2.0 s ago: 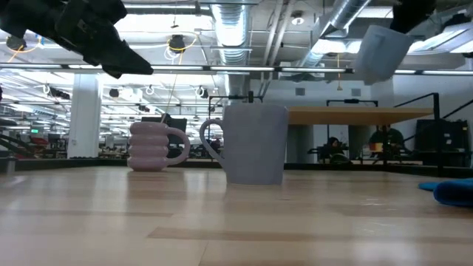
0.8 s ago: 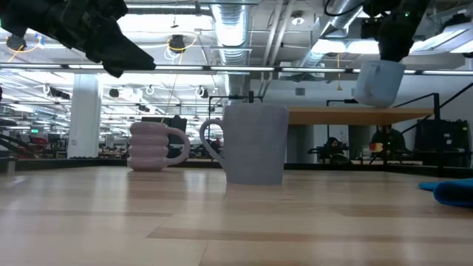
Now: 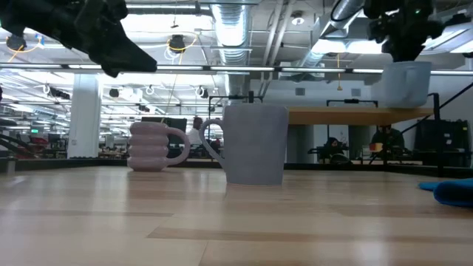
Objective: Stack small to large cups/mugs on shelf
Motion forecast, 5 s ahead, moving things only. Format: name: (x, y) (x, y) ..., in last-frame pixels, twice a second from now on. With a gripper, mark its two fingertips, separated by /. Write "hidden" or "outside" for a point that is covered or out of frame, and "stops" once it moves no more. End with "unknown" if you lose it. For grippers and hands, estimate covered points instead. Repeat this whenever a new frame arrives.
light blue mug: (406, 85) (395, 84) (384, 82) (379, 82) (381, 84) (378, 87) (370, 90) (364, 91) (365, 90) (365, 91) (359, 92)
robot's right gripper: (396, 81)/(396, 81) (390, 80)/(390, 80) (367, 73)/(367, 74) (365, 80)/(364, 80) (371, 82)/(371, 82) (370, 87)/(369, 87) (362, 90)/(362, 90) (354, 89)/(353, 89) (356, 89)/(356, 90) (357, 94)/(357, 95) (354, 96)/(353, 96)

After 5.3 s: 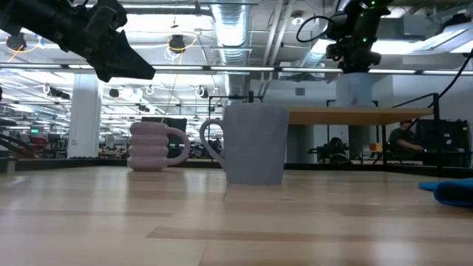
robot's right gripper: (347, 95)/(346, 95) (344, 94)/(343, 94) (344, 97)/(340, 97) (344, 96)/(340, 96) (341, 77)/(337, 77) (318, 48)/(319, 52) (288, 6)/(289, 16) outside/(312, 7) (325, 16)/(326, 25) (299, 55)/(308, 61) (303, 76)/(315, 78)

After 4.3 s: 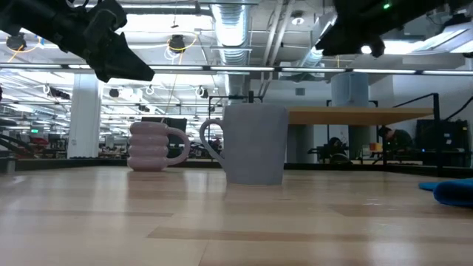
robot's right gripper: (315, 47)/(323, 53) (300, 74)/(311, 76) (309, 83)/(321, 84) (317, 88)/(330, 88) (323, 91)/(336, 91) (324, 90)/(338, 89) (305, 73)/(317, 75) (290, 42)/(293, 43) (291, 34)/(295, 40) (306, 64)/(306, 65) (300, 49)/(300, 52)

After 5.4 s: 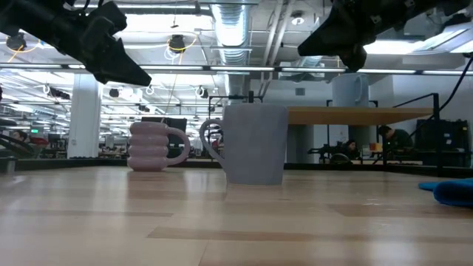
robot's right gripper: (300, 49)/(300, 52) (299, 44)/(301, 57) (296, 13)/(297, 41) outside/(295, 25) (284, 45)/(302, 66) (266, 92)/(292, 106) (276, 101)/(305, 112) (275, 101)/(304, 113) (266, 125)/(296, 135) (258, 120)/(288, 132) (258, 120)/(286, 132)

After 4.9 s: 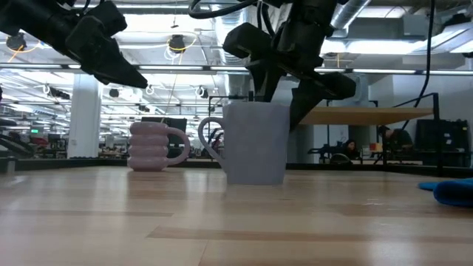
tall lavender mug: (252, 143) (250, 143) (245, 137) (262, 139) (277, 141) (290, 135) (311, 107) (315, 80) (319, 54) (320, 53) (319, 70)
robot's right gripper: (258, 120)/(286, 132) (255, 120)/(282, 131) (269, 125)/(272, 127) (272, 126)/(273, 126) (280, 127)/(280, 127) (279, 129)/(278, 129) (306, 88)/(306, 89) (319, 25)/(319, 26) (313, 21)/(312, 21) (317, 44)/(316, 45) (311, 53)/(311, 54)

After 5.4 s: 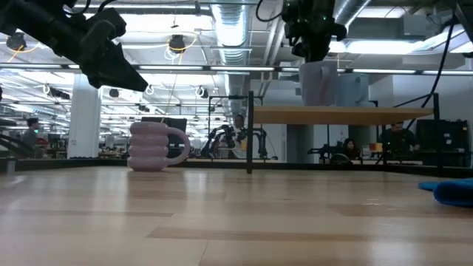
tall lavender mug: (319, 84) (313, 87) (309, 89) stops
robot's right gripper: (309, 75)/(308, 75) (300, 79)/(299, 80) (301, 82)/(300, 83) (301, 82)/(300, 83) (299, 82)/(298, 83) (300, 82)/(297, 83) (298, 82)/(295, 82) (300, 84)/(298, 84) (296, 82)/(294, 82) stops

